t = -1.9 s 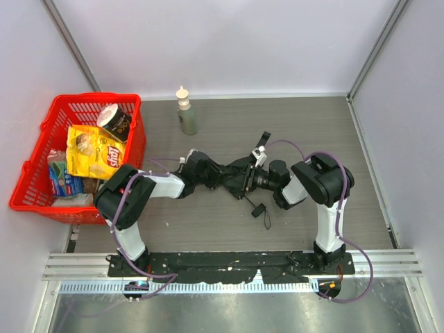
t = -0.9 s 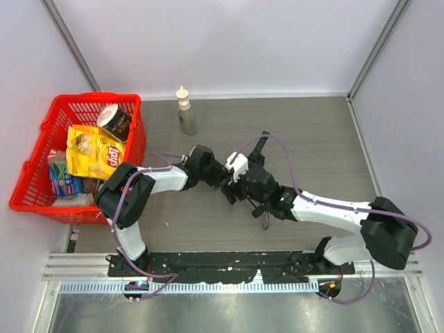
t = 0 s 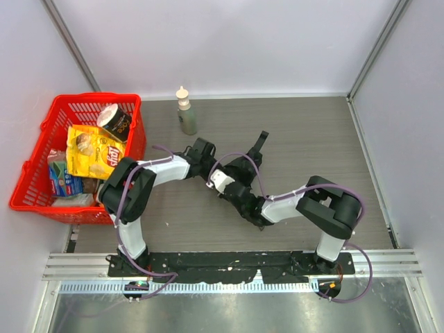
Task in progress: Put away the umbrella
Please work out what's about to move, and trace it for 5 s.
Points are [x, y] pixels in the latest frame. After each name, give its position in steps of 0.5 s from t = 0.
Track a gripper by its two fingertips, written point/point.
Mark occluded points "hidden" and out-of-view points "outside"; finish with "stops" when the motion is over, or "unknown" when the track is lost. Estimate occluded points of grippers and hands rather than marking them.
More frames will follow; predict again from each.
black folding umbrella: [239, 175] [239, 172] [236, 170] [234, 168] [233, 168] [234, 169] stops
robot's left gripper: [224, 182]/[229, 176] [219, 179]/[231, 163] [218, 177]/[229, 162] [215, 175]/[228, 159] [212, 170]/[227, 155] [215, 169]/[224, 159] [221, 165]/[224, 161] [223, 167]/[227, 163] [223, 167]/[227, 163] [223, 167]/[227, 163] [218, 170]/[231, 158]
robot's right gripper: [232, 186]/[235, 182] [224, 185]/[231, 180] [220, 177]/[225, 175] [224, 174]/[227, 176] [222, 175]/[225, 177] [222, 174]/[225, 176] [222, 173]/[231, 175] [221, 172]/[236, 161] [223, 179]/[237, 168] [231, 174]/[236, 170] [228, 172]/[235, 170]

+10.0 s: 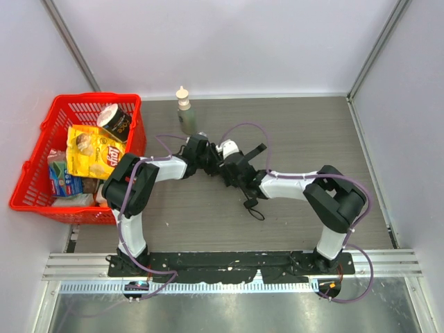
robot's left gripper: [226, 171]/[232, 166] [226, 171]/[232, 166] [225, 171]/[231, 166] [220, 172]/[234, 160] [221, 171]/[235, 160] [226, 165]/[231, 162] [229, 167]/[232, 165] [228, 170]/[232, 167] [228, 170]/[232, 167] [219, 173]/[235, 162] [217, 172]/[233, 163]
robot's right gripper: [226, 175]/[238, 168] [227, 178]/[239, 168] [229, 175]/[237, 170] [227, 170]/[234, 168] [228, 169]/[233, 169] [226, 169]/[230, 169] [228, 172]/[238, 172] [227, 181]/[243, 172] [234, 174]/[238, 171] [228, 173]/[235, 171] [225, 175]/[230, 174]

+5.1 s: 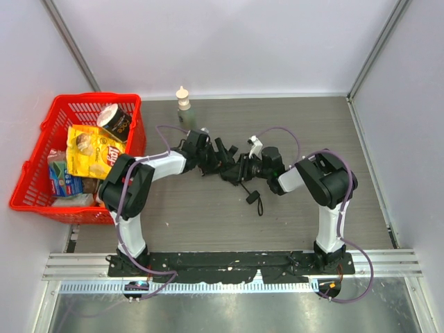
robot's left gripper: [217, 171]/[232, 163] [220, 168]/[230, 163] [227, 165]/[229, 164] [227, 166]/[230, 163] [227, 164]/[230, 161] [224, 165]/[233, 159] [225, 165]/[236, 158] [228, 165]/[238, 157] stops
robot's right gripper: [225, 175]/[230, 174] [226, 175]/[230, 175] [226, 177]/[238, 175] [232, 180]/[241, 176] [231, 176]/[238, 174] [228, 175]/[233, 175] [227, 176]/[231, 177] [228, 177]/[232, 178] [229, 179]/[238, 179] [235, 181]/[252, 176] [228, 172]/[245, 168]

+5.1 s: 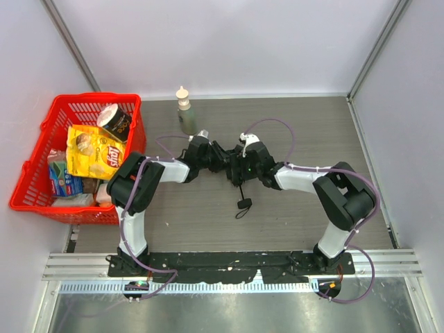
robot's left gripper: [231, 165]/[235, 161] [229, 166]/[236, 160] [214, 174]/[228, 164] [216, 159]/[232, 147] [220, 168]/[239, 160] [214, 168]/[233, 159] [219, 162]/[238, 152] [221, 166]/[239, 159] [230, 163]/[232, 161] [228, 168]/[233, 165] [228, 169]/[233, 165]
robot's right gripper: [230, 174]/[246, 170] [234, 170]/[238, 170] [233, 172]/[237, 170] [233, 172]/[238, 171] [234, 173]/[238, 171] [234, 174]/[239, 172] [234, 174]/[239, 172] [234, 174]/[239, 172] [233, 175]/[238, 173] [231, 183]/[245, 179] [224, 178]/[240, 172]

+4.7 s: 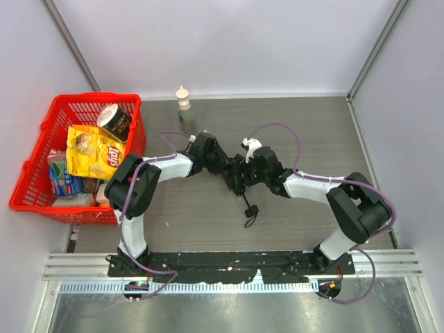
black folding umbrella: [235, 177] [236, 178] [236, 178] [236, 178] [240, 174] [245, 170] [249, 167] stops
robot's left gripper: [228, 169]/[233, 165] [227, 169]/[232, 165] [223, 171]/[237, 160] [223, 172]/[238, 160] [223, 173]/[239, 161] [222, 162]/[236, 152] [229, 148]/[242, 136] [225, 162]/[242, 145] [233, 162]/[250, 144] [236, 164]/[253, 146] [241, 163]/[254, 149]
robot's right gripper: [229, 181]/[244, 175] [230, 180]/[237, 177] [230, 179]/[237, 176] [230, 180]/[237, 175] [234, 182]/[241, 176] [240, 178]/[247, 172] [243, 167]/[251, 160] stops

